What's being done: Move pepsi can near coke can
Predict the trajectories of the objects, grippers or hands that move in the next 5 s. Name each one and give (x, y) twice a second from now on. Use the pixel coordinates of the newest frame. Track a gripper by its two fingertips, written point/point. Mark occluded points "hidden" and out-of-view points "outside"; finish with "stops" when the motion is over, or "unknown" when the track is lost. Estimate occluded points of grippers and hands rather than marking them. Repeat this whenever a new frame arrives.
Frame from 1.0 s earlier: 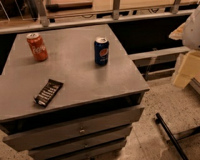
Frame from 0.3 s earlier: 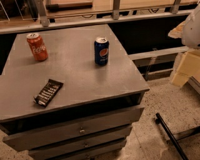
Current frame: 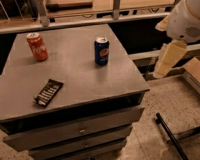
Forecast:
blue pepsi can: (102, 51) (102, 51) (102, 51) (102, 51) (102, 51) (102, 51) (101, 51) (101, 50) (100, 50) (94, 41) (87, 36)
robot gripper: (157, 76)/(156, 28) (130, 58)/(131, 20) (105, 51)/(108, 21) (103, 52)/(106, 23) (105, 55)/(106, 26) (104, 55)/(105, 28) (102, 52)/(102, 33) (101, 49)/(100, 37) (99, 49)/(99, 37) (94, 41)/(94, 28) (87, 35)/(88, 22)

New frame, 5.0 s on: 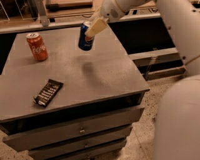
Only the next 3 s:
blue pepsi can: (87, 36) (72, 39) (57, 42) (56, 43) (54, 43) stops
robot gripper: (87, 35)/(88, 22) (72, 38)/(72, 25) (57, 41)/(57, 28) (55, 41)/(54, 29) (53, 42)/(52, 30) (53, 44)/(51, 28) (58, 48)/(55, 21)

